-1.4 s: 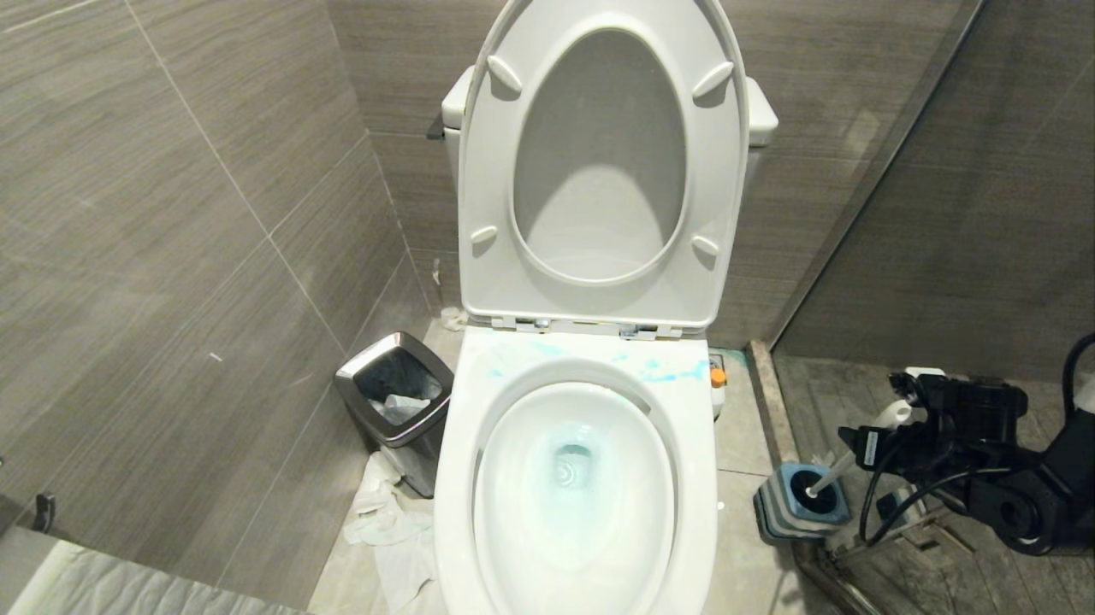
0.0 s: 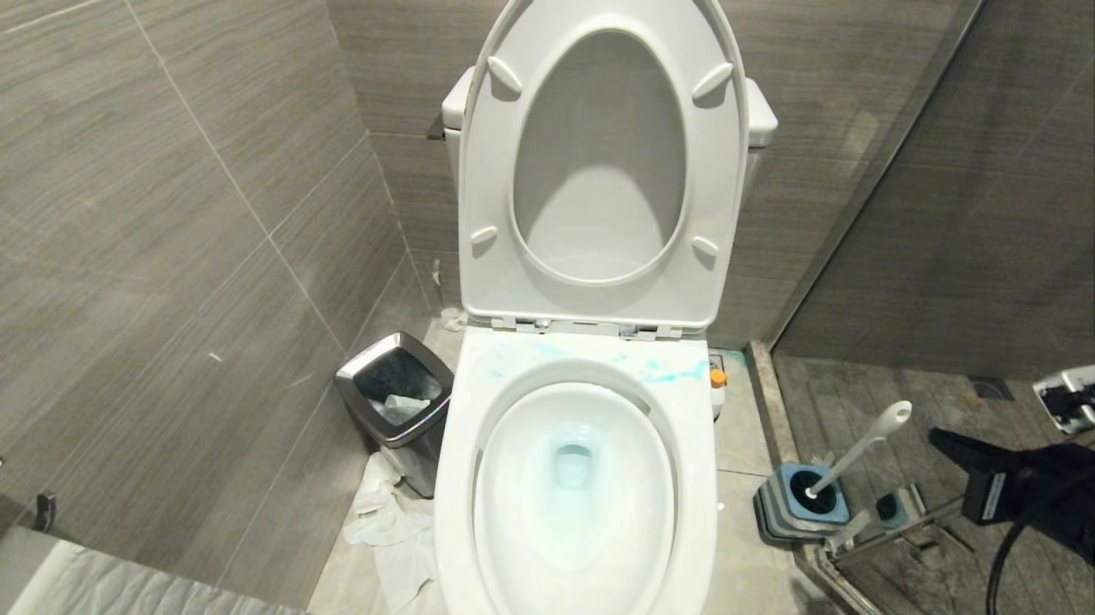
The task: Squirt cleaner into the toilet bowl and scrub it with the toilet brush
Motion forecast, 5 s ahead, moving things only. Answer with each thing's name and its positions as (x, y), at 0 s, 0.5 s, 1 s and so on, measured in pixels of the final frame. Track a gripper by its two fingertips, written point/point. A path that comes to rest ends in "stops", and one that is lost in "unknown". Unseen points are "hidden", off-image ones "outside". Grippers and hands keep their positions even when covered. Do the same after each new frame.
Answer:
robot's right gripper: (933, 433)/(935, 433) (942, 487)/(944, 487) (1018, 567)/(1020, 566) outside outside outside outside outside outside stops

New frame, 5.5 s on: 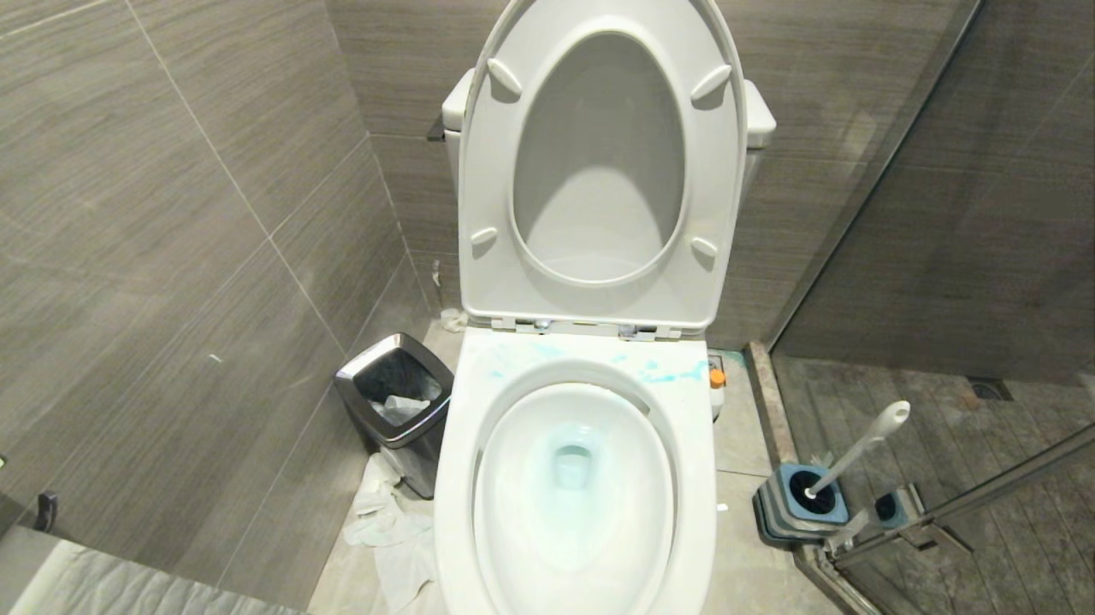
white toilet lid: (602, 154) (602, 154) (602, 154) (602, 154) (602, 154) (602, 154) (602, 154) (602, 154) (602, 154) (603, 151) (613, 110)
white toilet seat: (600, 162) (600, 162) (600, 162) (600, 162) (600, 162) (600, 162) (600, 162) (600, 162) (600, 162) (601, 159) (611, 117)
chrome flush lever: (435, 130) (435, 130) (435, 130) (435, 130) (435, 130) (435, 130) (435, 130) (435, 130) (435, 130) (433, 127) (412, 72)

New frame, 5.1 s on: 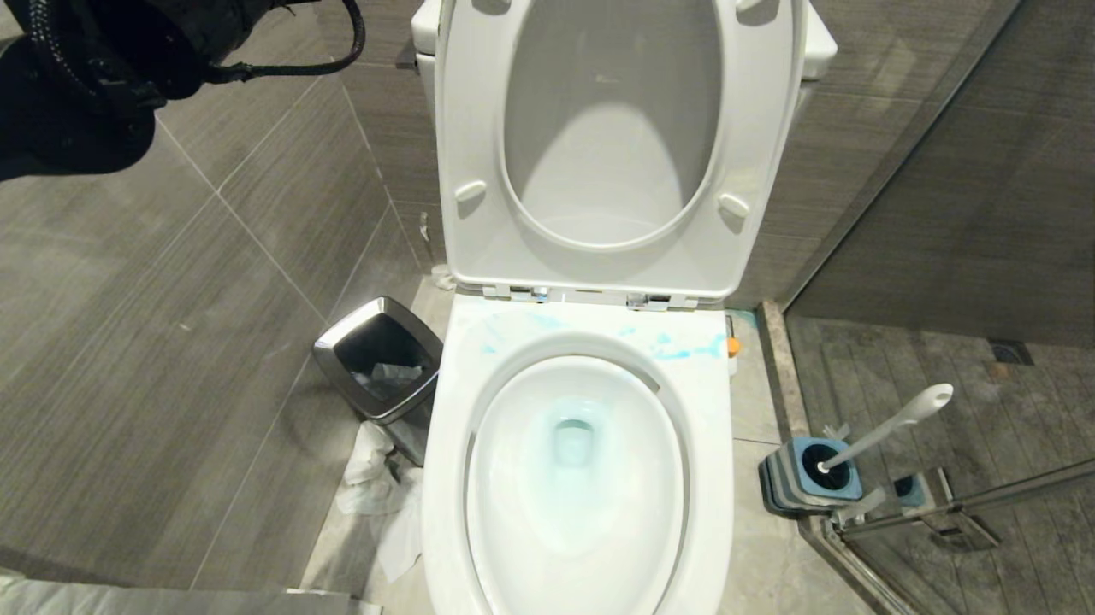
white toilet lid: (616, 99) (624, 70) (624, 68) (633, 45) (637, 38) stops
white toilet seat: (614, 106) (622, 77) (623, 75) (631, 51) (635, 44) stops
chrome flush lever: (405, 56) (385, 10) (383, 7) hidden hidden hidden hidden hidden hidden hidden hidden
robot's left gripper: outside outside outside outside outside outside outside outside outside (406, 4)/(408, 4) (421, 30)/(423, 30)

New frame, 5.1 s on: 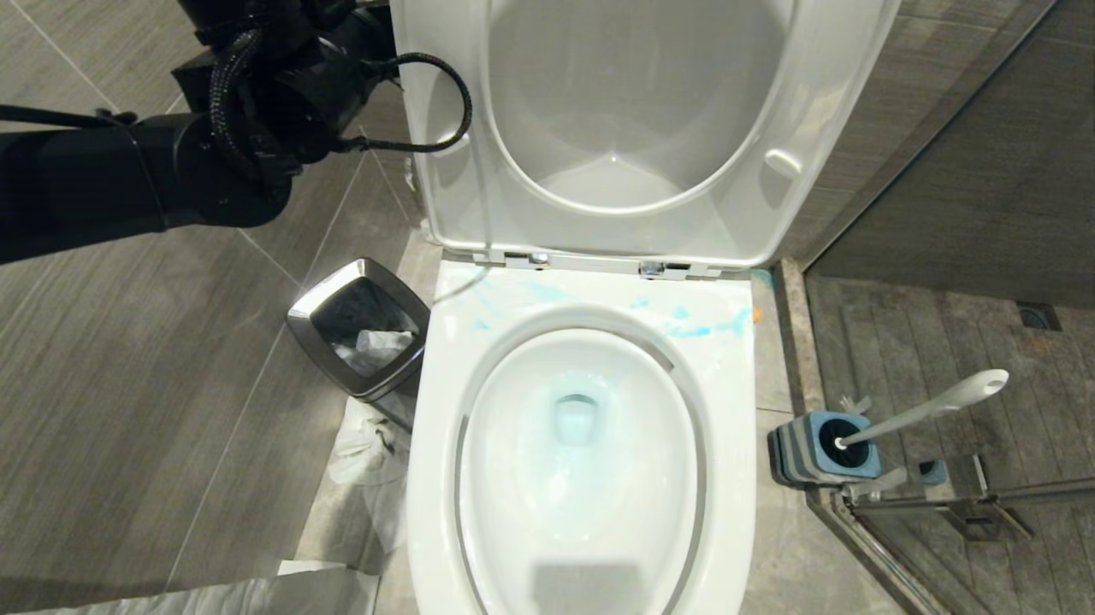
robot's left gripper: (422, 31)/(425, 31) (420, 27)/(422, 27) outside outside outside outside outside outside outside outside outside

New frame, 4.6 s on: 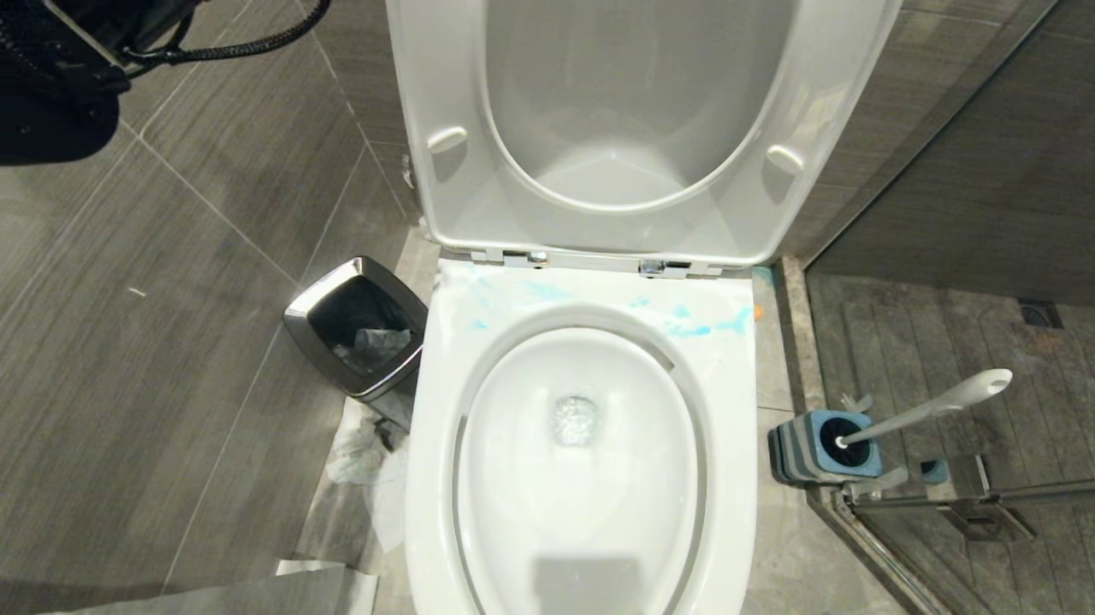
white toilet lid: (642, 38) (642, 38) (642, 38) (645, 37) (654, 36) (664, 35) (674, 65) (684, 112) (682, 372) (671, 450) (654, 440)
white toilet seat: (640, 44) (640, 44) (640, 44) (643, 45) (653, 47) (662, 49) (673, 116) (684, 216) (674, 429) (663, 492) (645, 486)
robot's left gripper: outside outside outside outside outside outside (396, 27)/(398, 25) (374, 57)/(375, 55) (353, 295)/(354, 295) (303, 341)/(304, 341) (178, 386)/(178, 387)

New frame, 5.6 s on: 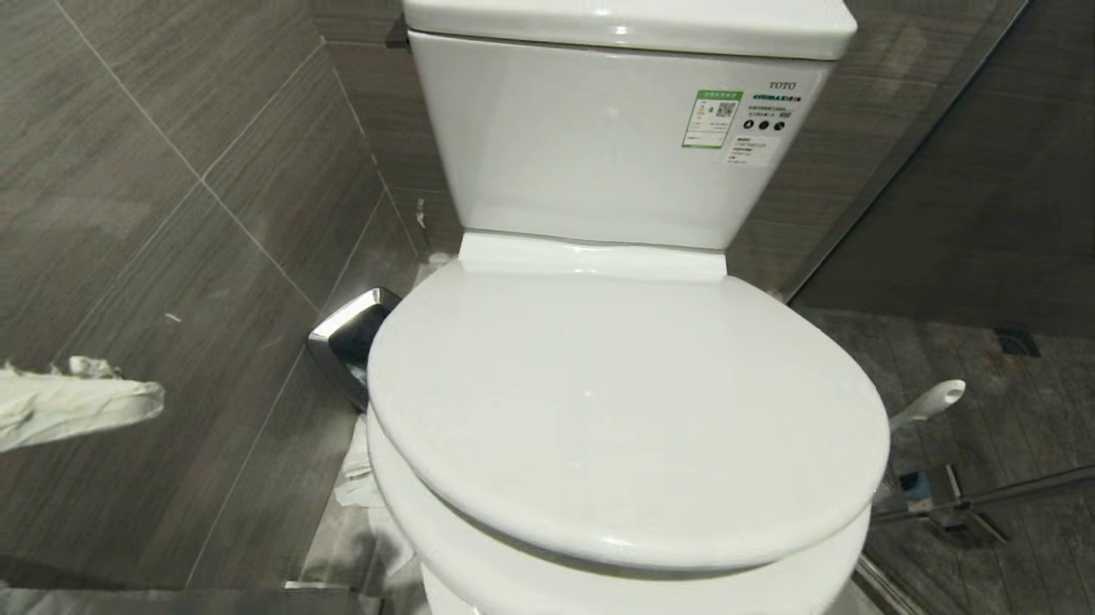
white toilet lid: (626, 415) (617, 407) (608, 398) (600, 392) (600, 399) (600, 416) (594, 454) (587, 472) (584, 478) stops
white toilet seat: (618, 466) (610, 455) (603, 443) (597, 435) (595, 442) (595, 450) (592, 469) (586, 481) stops
chrome flush lever: (397, 34) (410, 68) (424, 101) (435, 128) stops
robot's left gripper: (156, 392)/(156, 393) (150, 469)/(150, 472) (149, 513)/(149, 516) (237, 383)/(239, 384) (412, 321)/(415, 322) (504, 384)/(506, 385) (542, 435)/(544, 437) (579, 463)/(581, 465) (595, 486)/(597, 487) (602, 504)/(604, 505) (601, 504)/(603, 505)

